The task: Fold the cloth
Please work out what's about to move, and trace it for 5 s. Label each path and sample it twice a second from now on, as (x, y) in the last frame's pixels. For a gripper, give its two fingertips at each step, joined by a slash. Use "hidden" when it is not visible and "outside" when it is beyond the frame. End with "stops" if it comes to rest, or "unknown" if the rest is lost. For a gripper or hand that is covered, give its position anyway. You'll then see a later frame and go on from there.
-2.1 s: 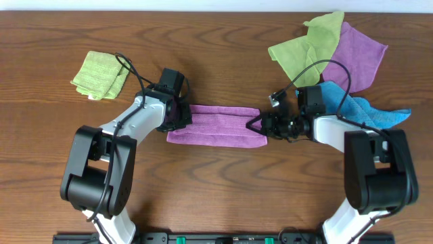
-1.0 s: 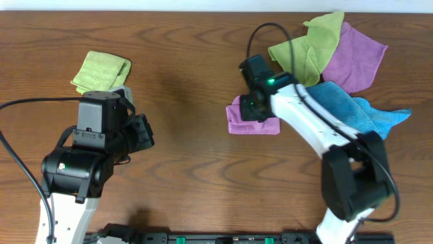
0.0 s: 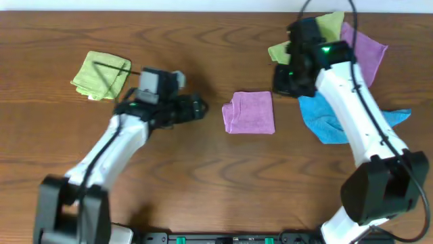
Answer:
folded purple cloth: (250, 113) (250, 113) (250, 113) (241, 115) (164, 91) (71, 56) (94, 54) (103, 63) (106, 67) stops
robot's left gripper: (185, 112)/(209, 106) (214, 120)/(235, 111) (222, 123)/(241, 112) (226, 125)/(229, 123) (174, 80)/(174, 80) (69, 59)/(69, 59) (90, 59)/(90, 58) (103, 72)/(101, 62) (98, 86)/(94, 62) (88, 126)/(102, 100) (103, 146)/(136, 137)
robot's right gripper: (283, 90)/(283, 90) (296, 110)/(296, 110) (272, 114)/(272, 114) (256, 115)/(256, 115) (278, 108)/(278, 108) (282, 105)/(282, 105) (274, 111)/(274, 111) (272, 112)/(272, 112) (267, 114)/(267, 114) (269, 118)/(269, 118) (313, 132)/(313, 132)

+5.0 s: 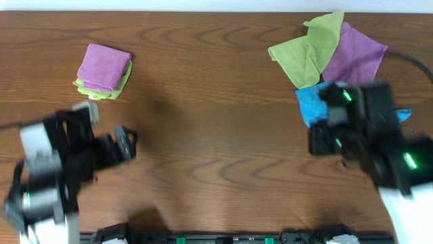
robot's left gripper: (103, 146)/(136, 137) (116, 190)/(154, 197) (118, 196)/(154, 197) (105, 173)/(146, 184) (110, 148)/(147, 154) stops
robot's right gripper: (313, 132)/(313, 132) (321, 190)/(352, 183) (316, 189)/(357, 183) (316, 189)/(357, 183) (316, 188)/(357, 183) (316, 189)/(357, 183) (316, 188)/(357, 183) (316, 188)/(357, 183) (329, 160)/(370, 165) (307, 161)/(342, 164) (303, 164)/(337, 167)

